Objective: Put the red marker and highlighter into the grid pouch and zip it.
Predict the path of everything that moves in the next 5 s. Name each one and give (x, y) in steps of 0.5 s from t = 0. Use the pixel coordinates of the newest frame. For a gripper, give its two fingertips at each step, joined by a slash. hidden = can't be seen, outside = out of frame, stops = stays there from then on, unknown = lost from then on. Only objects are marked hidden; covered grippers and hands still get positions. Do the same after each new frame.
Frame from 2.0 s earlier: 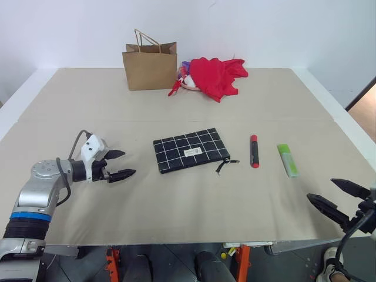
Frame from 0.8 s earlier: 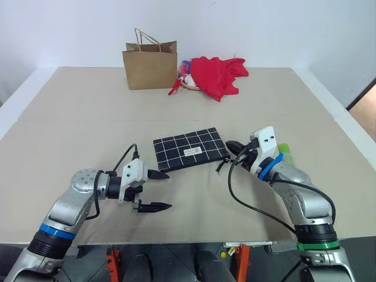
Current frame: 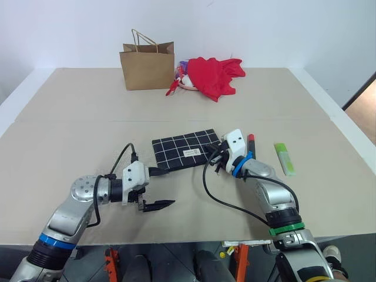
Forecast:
black grid pouch: (189, 150) (188, 151) (188, 150) (187, 147) (195, 152) (201, 157) (200, 157) (201, 156) (207, 145) (206, 159) (205, 159)
left gripper: (170, 172)/(175, 201) (155, 156)/(160, 184) (168, 148)/(169, 176) (170, 158)/(170, 165) (171, 160)/(171, 162) (174, 161)/(172, 164) (173, 160)/(172, 164) (173, 160)/(172, 164) (179, 159)/(178, 163) (180, 154)/(179, 158) (183, 153)/(182, 158)
right gripper: (205, 147)/(207, 145) (203, 146)/(206, 144) (205, 145)/(207, 142) (205, 146)/(207, 144) (218, 155)/(232, 143) (230, 168)/(253, 151) (235, 170)/(249, 160) (221, 160)/(223, 159) (188, 157)/(190, 155) (183, 163)/(185, 160) (177, 157)/(179, 154)

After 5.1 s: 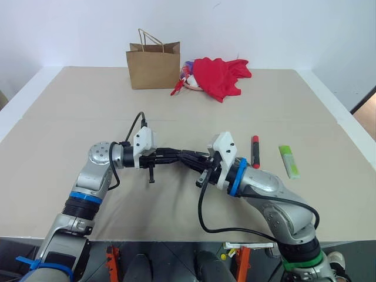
red marker: (256, 152) (256, 152) (256, 152) (252, 151) (248, 149) (246, 147) (242, 150) (236, 180) (237, 179) (232, 172) (223, 165)
left gripper: (183, 153)/(182, 158) (182, 157)/(181, 161) (180, 157)/(179, 162) (177, 159)/(176, 162) (175, 160)/(174, 163) (176, 163)/(175, 166) (177, 166)/(175, 169) (176, 166)/(174, 170) (177, 166)/(176, 170) (180, 166)/(179, 170) (183, 166)/(182, 170)
right gripper: (176, 156)/(178, 153) (209, 147)/(221, 142) (259, 140)/(286, 137) (253, 149)/(269, 147) (246, 157)/(252, 156) (248, 157)/(254, 152) (249, 162)/(256, 154) (248, 192)/(253, 182) (250, 190)/(255, 180) (242, 186)/(247, 172) (243, 184)/(251, 161)

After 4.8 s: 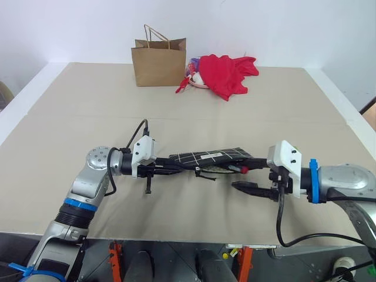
green highlighter: hidden (296, 164) (295, 163) (296, 161) (280, 138) (246, 166) (240, 187) (234, 183) (221, 170) hidden hidden
right gripper: (231, 184)/(236, 163) (262, 179)/(277, 160) (295, 163)/(322, 161) (293, 170)/(308, 168) (282, 152)/(294, 146) (256, 180)/(264, 168) (252, 200)/(257, 186) (246, 193)/(251, 180) (234, 192)/(241, 171) (226, 208)/(222, 170) (208, 195)/(203, 165)

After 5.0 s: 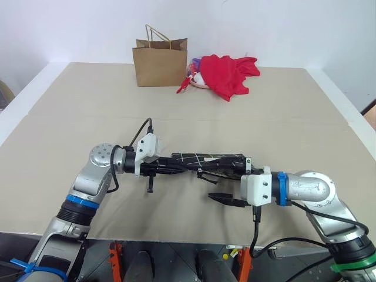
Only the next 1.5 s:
left gripper: (187, 166)/(186, 170) (187, 166)/(186, 170) (184, 166)/(183, 170) (176, 166)/(175, 170)
right gripper: (208, 195)/(203, 165) (201, 180)/(200, 175) (219, 180)/(219, 176) (265, 180)/(266, 177)

